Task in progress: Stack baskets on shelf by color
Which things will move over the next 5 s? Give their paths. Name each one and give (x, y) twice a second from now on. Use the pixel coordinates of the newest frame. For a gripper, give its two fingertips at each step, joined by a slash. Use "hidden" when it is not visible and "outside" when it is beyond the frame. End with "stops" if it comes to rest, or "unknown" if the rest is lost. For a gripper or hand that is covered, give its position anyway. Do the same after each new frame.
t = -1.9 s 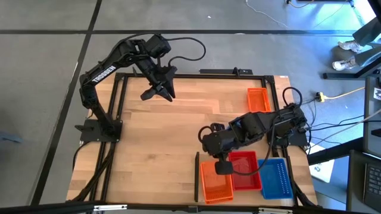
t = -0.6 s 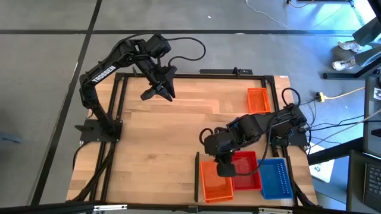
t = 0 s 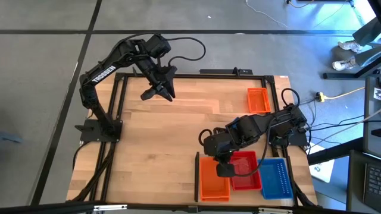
robot's right gripper: (215, 160)/(215, 159) (215, 160)/(215, 160) (217, 161)/(217, 161) (216, 165)/(216, 165) (215, 166)/(215, 165) (215, 167)/(215, 166) (216, 166)/(215, 165) (216, 168)/(215, 164) (215, 168)/(214, 164) (216, 178)/(215, 174) (213, 171)/(212, 168)

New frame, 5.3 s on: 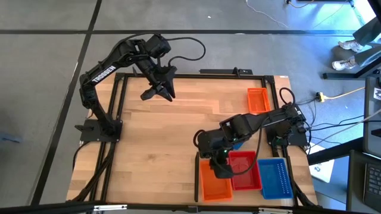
orange plastic basket: (215, 180) (215, 174) (214, 172) stops
orange plastic basket: (215, 180) (214, 174) (214, 172) stops
robot's right gripper: (212, 169)/(211, 166) (210, 164)/(210, 161) (207, 159)/(207, 156) (209, 159)/(209, 155) (209, 154)/(209, 150) (209, 153)/(209, 151) (209, 153)/(209, 153) stops

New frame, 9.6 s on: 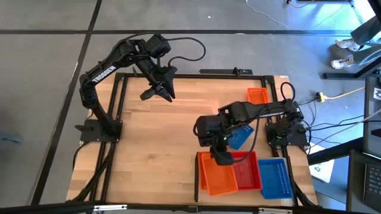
robot's left gripper: (175, 98)/(173, 101) (175, 98)/(173, 101) (175, 98)/(173, 101) (175, 99)/(173, 102) (175, 99)/(173, 102) (175, 99)/(173, 102) (176, 98)/(173, 101) (179, 89)/(177, 92) (197, 73)/(196, 76) (198, 74)/(198, 77) (195, 69)/(196, 72)
robot's right gripper: (212, 158)/(211, 156) (211, 158)/(210, 155) (210, 157)/(210, 156) (211, 159)/(209, 154) (211, 159)/(210, 155) (211, 156)/(209, 151) (211, 146)/(209, 141) (232, 111)/(233, 106) (258, 100)/(260, 96) (247, 106)/(250, 103) (240, 112)/(244, 111)

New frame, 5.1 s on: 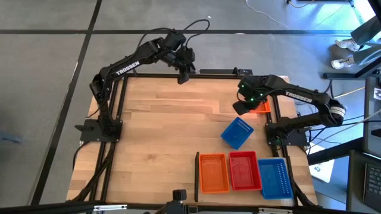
blue plastic basket: (237, 133) (237, 133) (237, 133) (237, 132) (238, 131) (237, 119) (248, 124) (273, 143) (284, 159) (283, 169) (281, 176)
robot's left gripper: (196, 69)/(196, 73) (197, 72)/(197, 75) (197, 72)/(197, 75) (197, 72)/(197, 75) (197, 72)/(197, 75) (197, 72)/(197, 75) (197, 73)/(197, 76) (200, 82)/(199, 85) (201, 86)/(200, 89) stops
robot's right gripper: (241, 112)/(244, 111) (240, 115)/(243, 114) (240, 119)/(243, 117) (239, 120)/(242, 118) (240, 121)/(240, 121) (240, 105)/(240, 105) (242, 101)/(242, 101) (267, 123)/(267, 123) (278, 140)/(278, 140) (275, 155)/(275, 155) (272, 159)/(272, 159)

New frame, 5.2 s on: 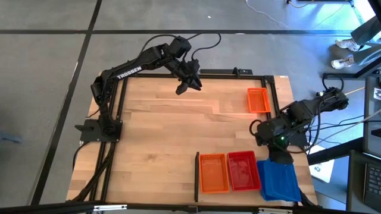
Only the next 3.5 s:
robot's right gripper: (271, 161)/(271, 161) (268, 161)/(268, 160) (267, 159)/(267, 159) (271, 163)/(270, 161) (271, 160)/(270, 158) (254, 117)/(256, 115) (253, 96)/(255, 95) (250, 99)/(253, 99)

